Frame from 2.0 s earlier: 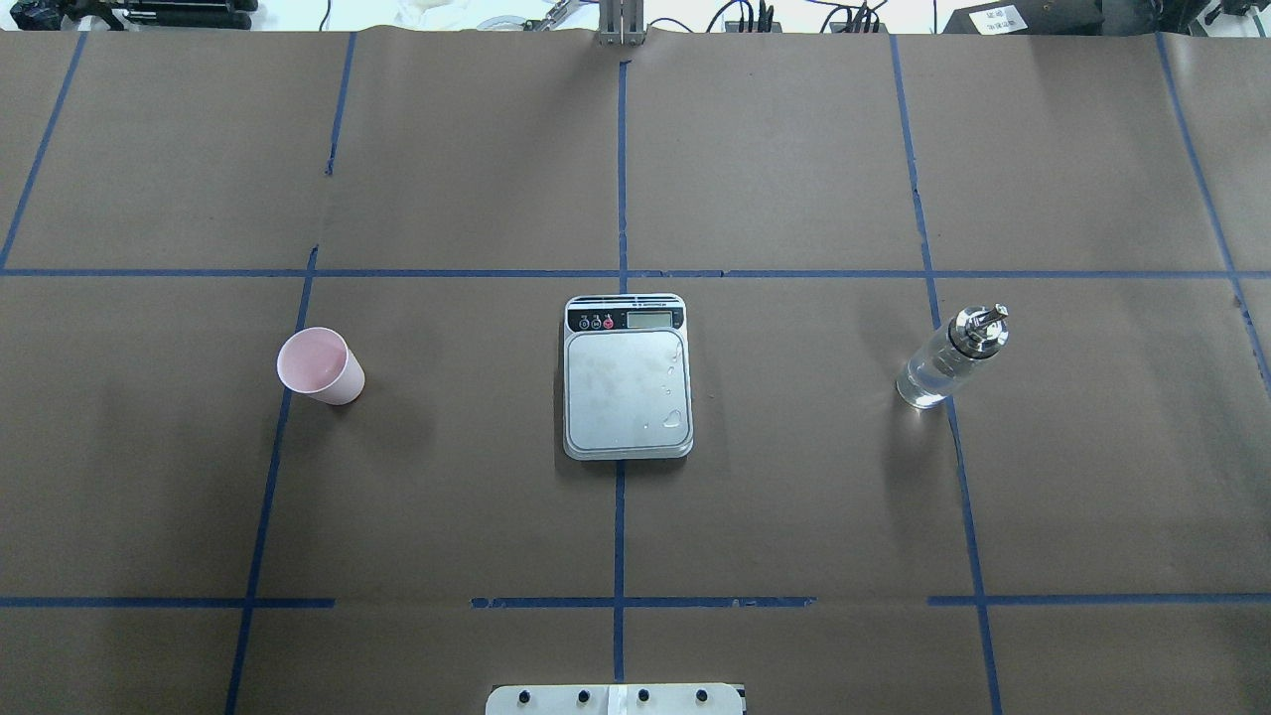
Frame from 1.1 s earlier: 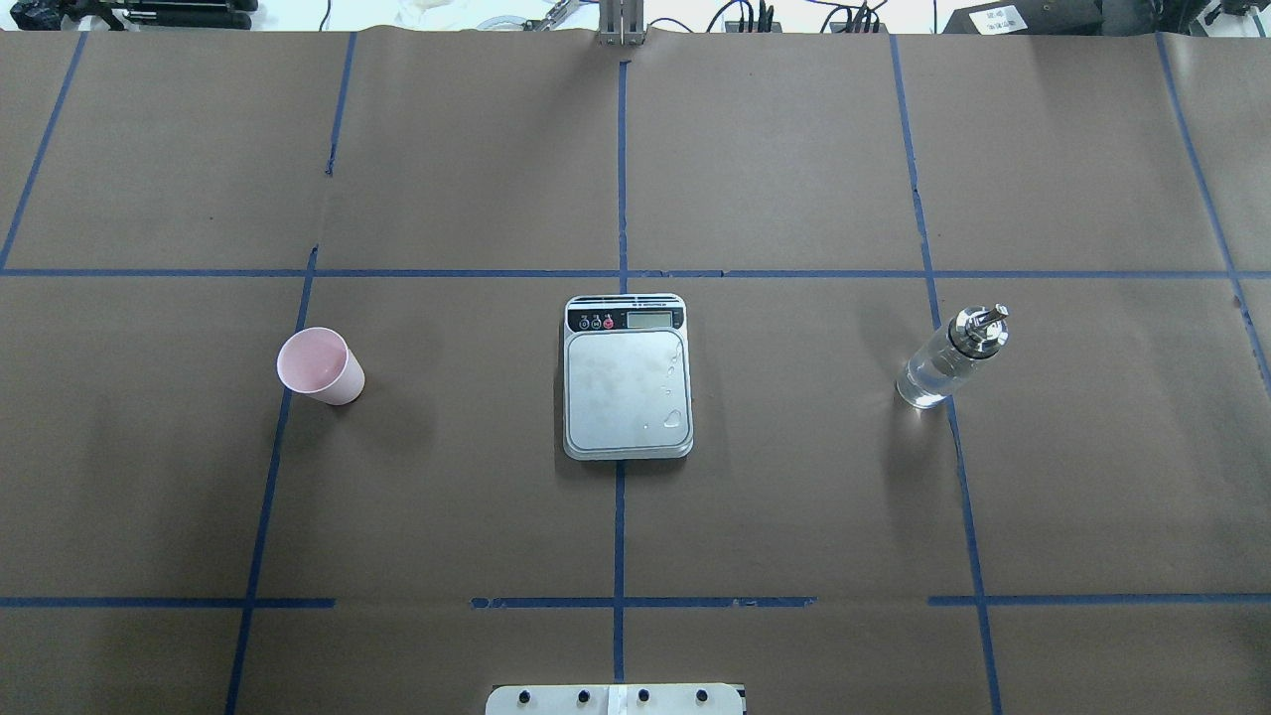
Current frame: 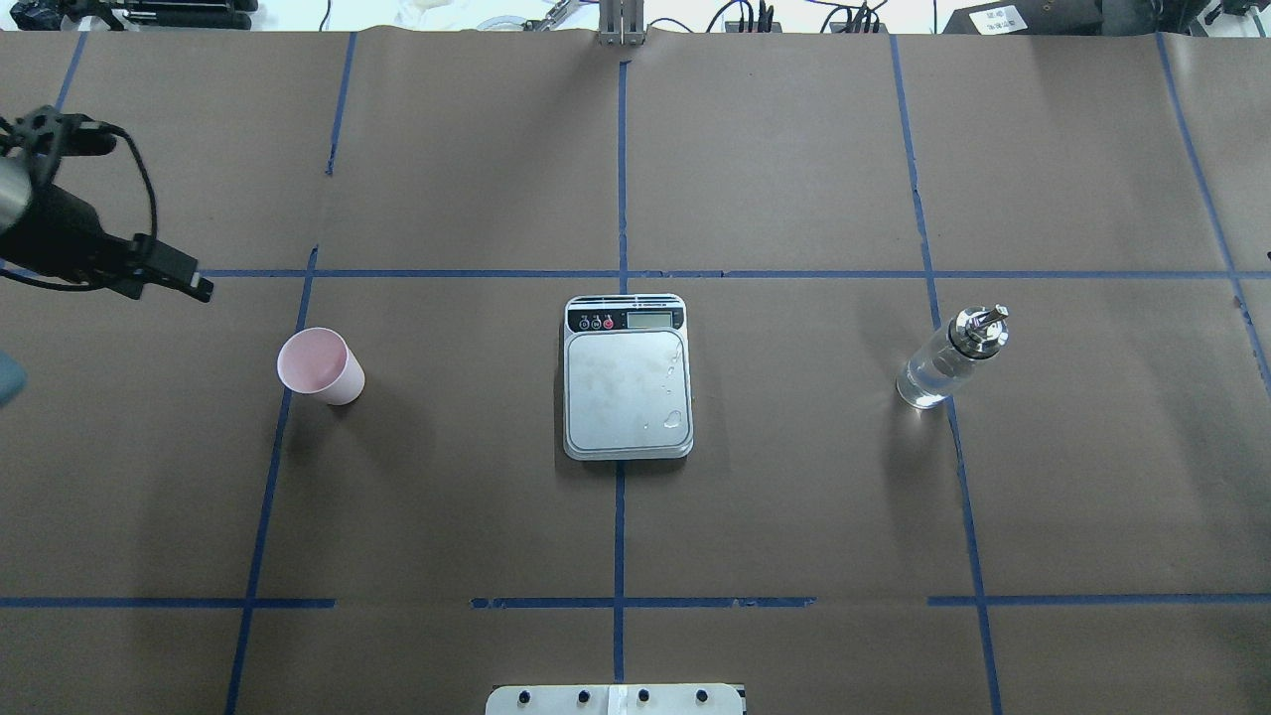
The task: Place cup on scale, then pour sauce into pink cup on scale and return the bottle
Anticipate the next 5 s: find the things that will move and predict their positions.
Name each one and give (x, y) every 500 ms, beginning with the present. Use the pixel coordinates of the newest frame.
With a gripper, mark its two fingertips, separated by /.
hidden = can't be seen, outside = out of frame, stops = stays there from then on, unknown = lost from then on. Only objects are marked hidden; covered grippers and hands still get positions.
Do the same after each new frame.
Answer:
pink cup: (322, 367) (322, 367) (322, 367) (323, 367) (337, 366) (440, 331) (563, 332) (613, 357) stops
robot's left gripper: (142, 291)/(207, 295) (264, 352)/(332, 347) (257, 365)/(323, 361) (274, 375)/(317, 372) (306, 371)/(308, 371) (402, 337)/(404, 336) (541, 346)/(544, 345) (582, 362)/(585, 362) (585, 377)/(594, 375) (578, 367)/(611, 361) (481, 268)/(529, 256)
robot's right gripper: (1269, 264)/outside (1234, 279)/outside (1236, 285)/outside (1237, 289)/outside (1235, 290)/outside (1233, 289)/outside (1229, 291)/outside (1226, 293)/outside (1224, 295)/outside (1210, 292)/(1266, 275) (1113, 318)/(1161, 302)

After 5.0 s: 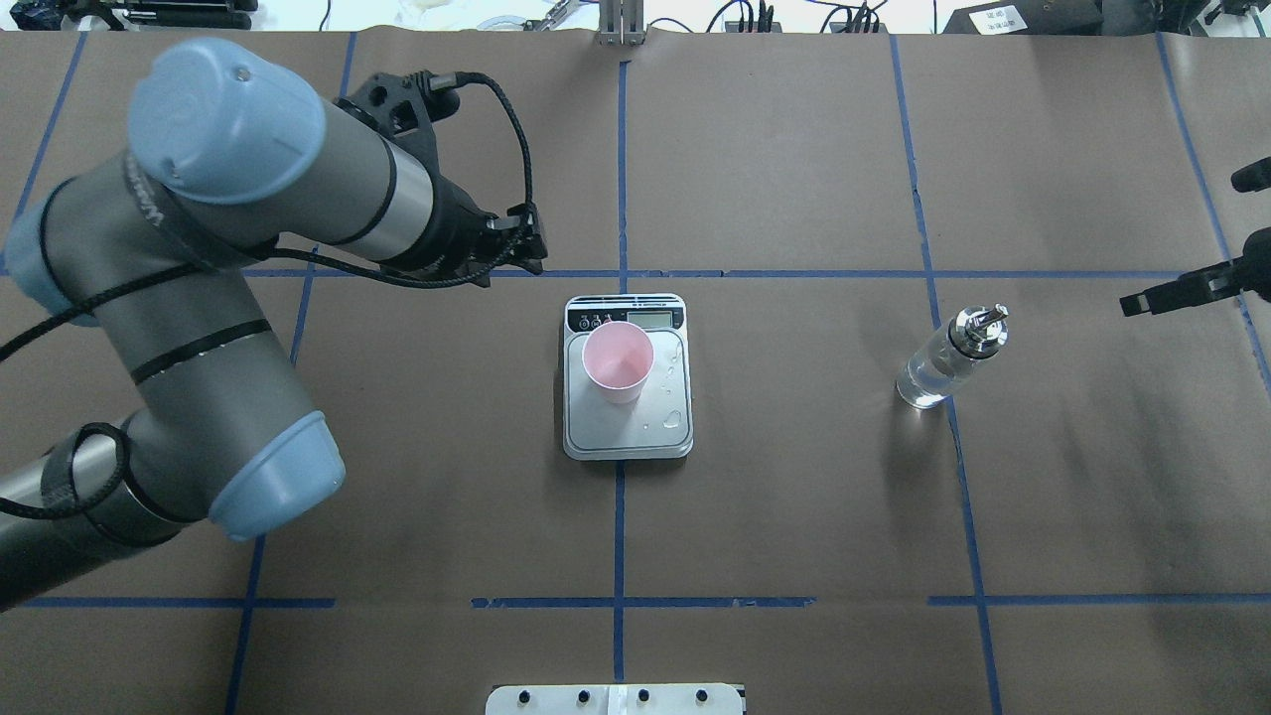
robot's left gripper: (489, 277)/(537, 265) (443, 234)/(491, 222) (442, 233)/(490, 220) (372, 237)/(420, 232) (164, 231)/(218, 243) (42, 223)/(100, 245) outside/(61, 234) stops
robot's right gripper: (1122, 311)/(1172, 295) (1041, 373)/(1085, 355) (983, 430)/(1037, 408) (956, 430)/(1021, 411) (928, 401)/(998, 388) (929, 389)/(1000, 379) (922, 385)/(994, 380) (903, 386)/(974, 381) (901, 377)/(973, 373) (905, 363)/(978, 360) (903, 352)/(976, 351)

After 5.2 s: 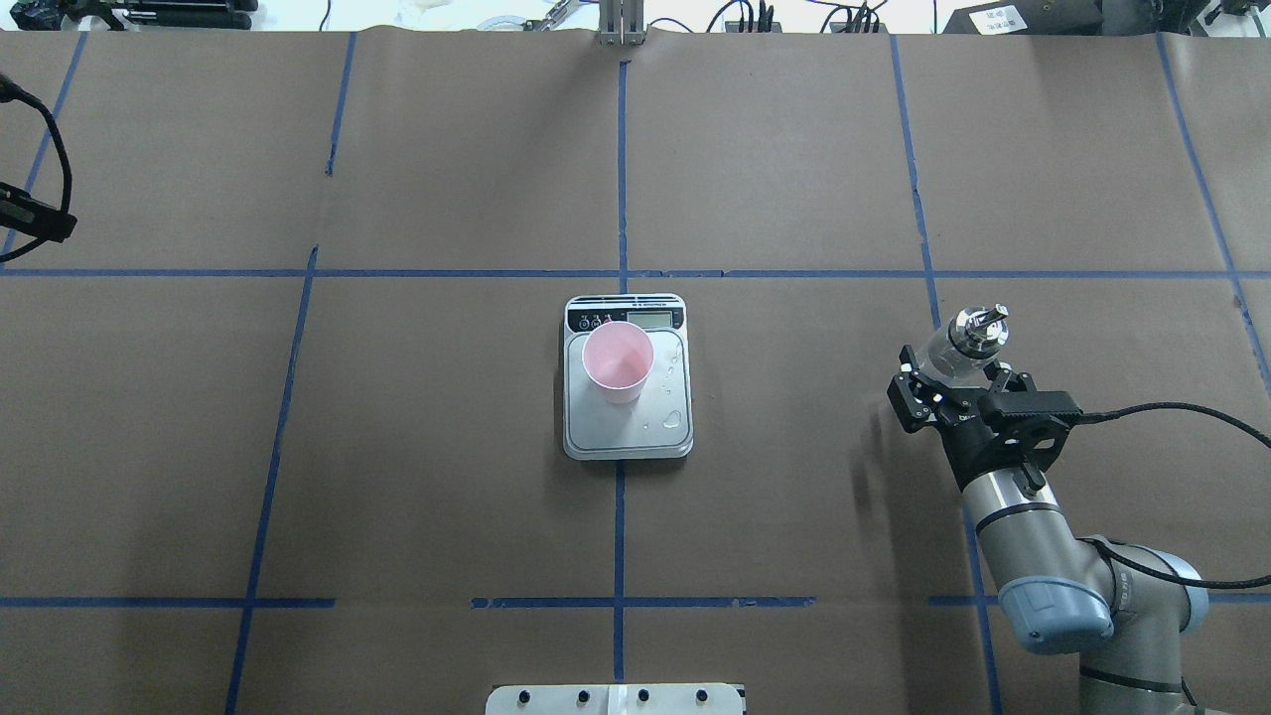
clear glass bottle with metal spout: (949, 360) (946, 352) (937, 335) (891, 327) (821, 333) (760, 337) (763, 326) (770, 324) (772, 320) (769, 314) (765, 308)
robot's right gripper: (907, 348)/(978, 347) (917, 338)/(968, 338) (892, 317)/(946, 313) (851, 312)/(908, 306) (780, 340)/(837, 328) (736, 332)/(789, 312) (752, 323)/(793, 295) (764, 322)/(793, 288) (771, 317)/(788, 282) (772, 310)/(780, 274) (768, 298)/(769, 263)

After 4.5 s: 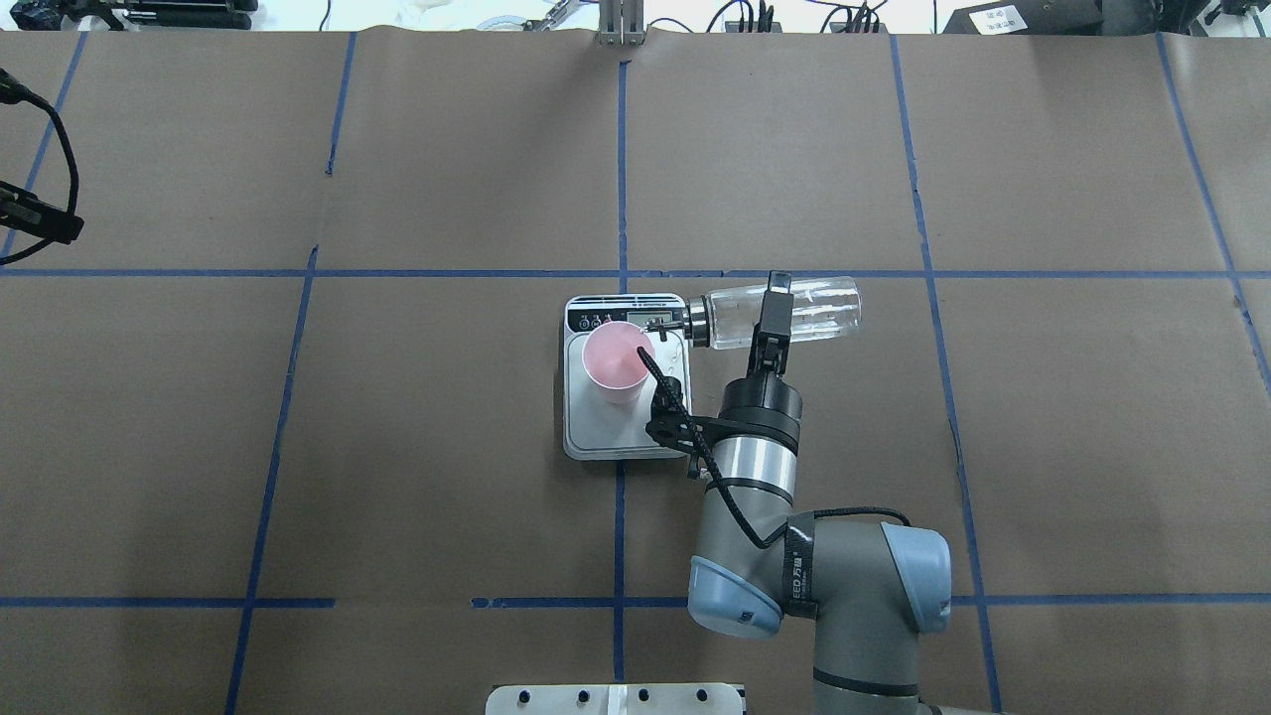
clear glass bottle with metal spout: (769, 314) (765, 308) (762, 301) (757, 295) (756, 294) (763, 311) (759, 325) (764, 328) (849, 331) (924, 334) (949, 336)
robot's right gripper: (772, 309)/(779, 274) (768, 297)/(769, 262) (770, 291)/(764, 257) (768, 286)/(760, 253) (761, 285)/(763, 250) (762, 305)/(785, 273) (744, 317)/(791, 295) (728, 316)/(787, 308) (819, 317)/(875, 315) (879, 319)/(932, 321) (908, 321)/(960, 323)

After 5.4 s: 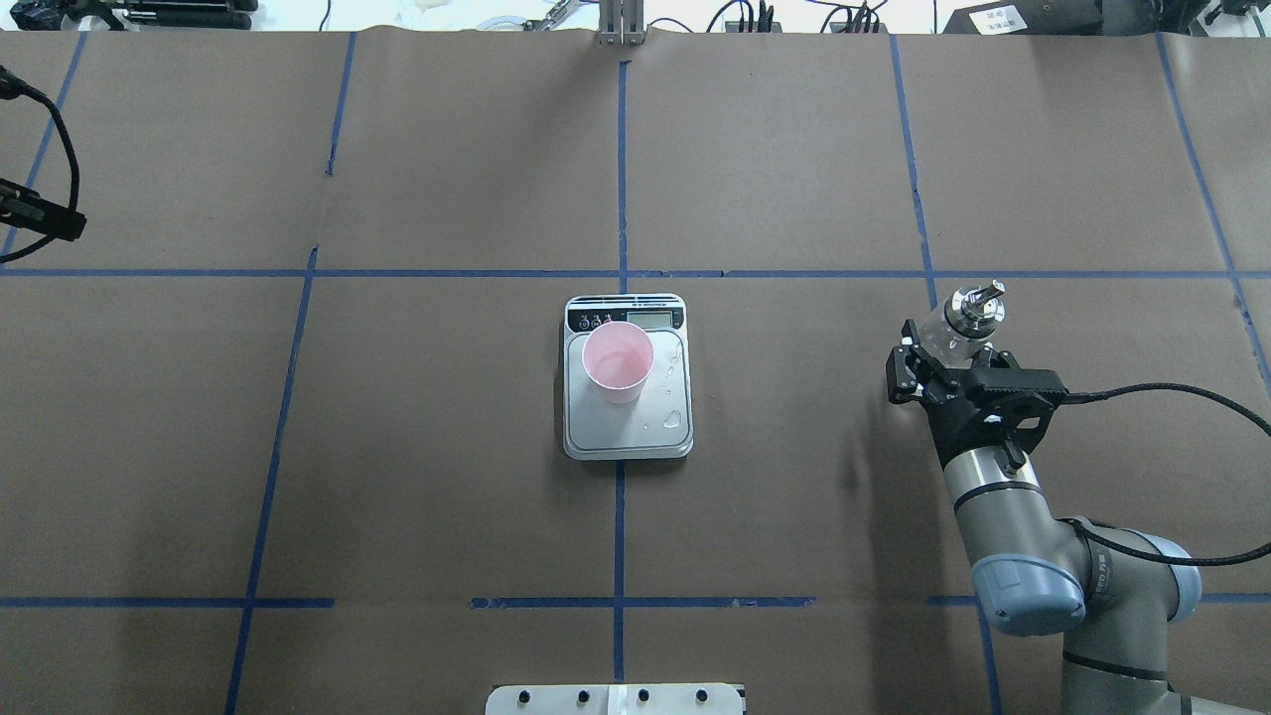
robot's right gripper: (910, 324)/(962, 326) (913, 325)/(965, 327) (910, 328)/(972, 332) (906, 330)/(980, 336) (902, 337)/(975, 342) (899, 363)/(970, 366) (922, 394)/(992, 394) (960, 411)/(1029, 408) (1001, 412)/(1069, 406) (1039, 347)/(1103, 347) (1118, 281)/(1181, 283)

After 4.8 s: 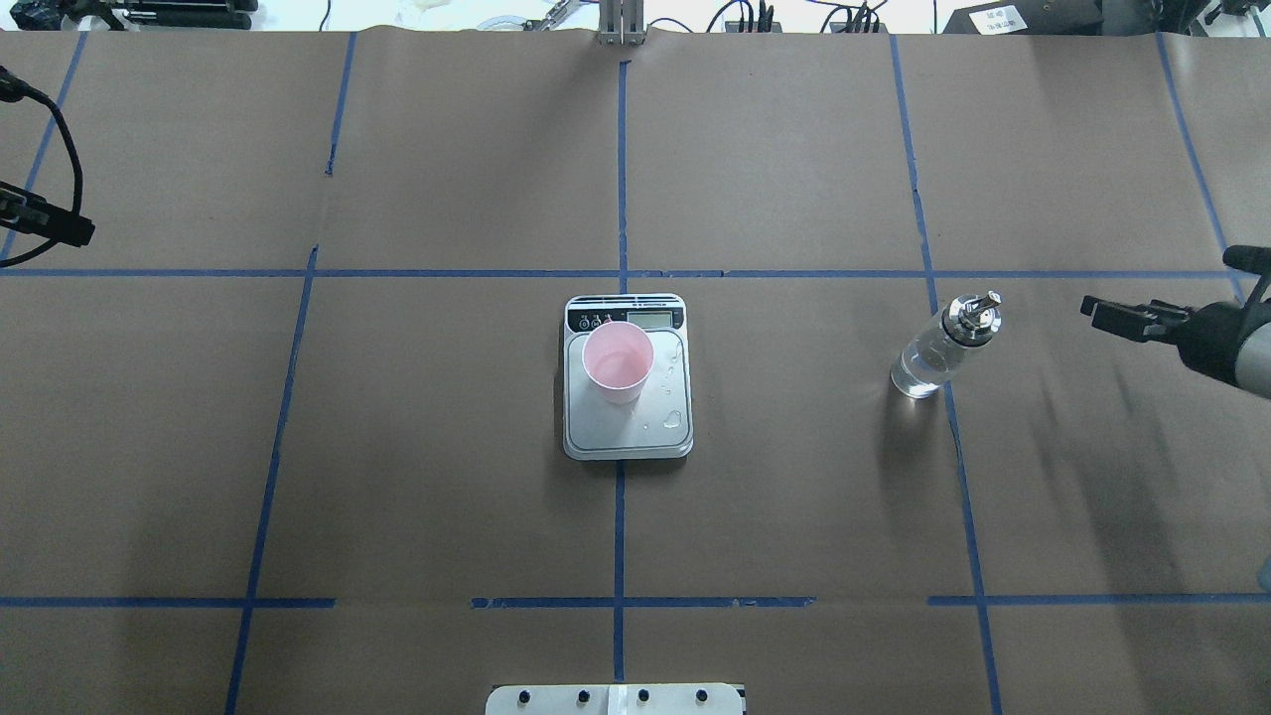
robot's left gripper: (16, 207)/(83, 233) (33, 231)/(95, 254) (39, 239)/(99, 261) (15, 244)/(68, 267) outside outside outside outside outside outside outside
robot's right gripper: (1083, 304)/(1145, 307) (1191, 240)/(1256, 246) (1251, 228)/outside (1251, 258)/outside outside outside outside outside outside stops

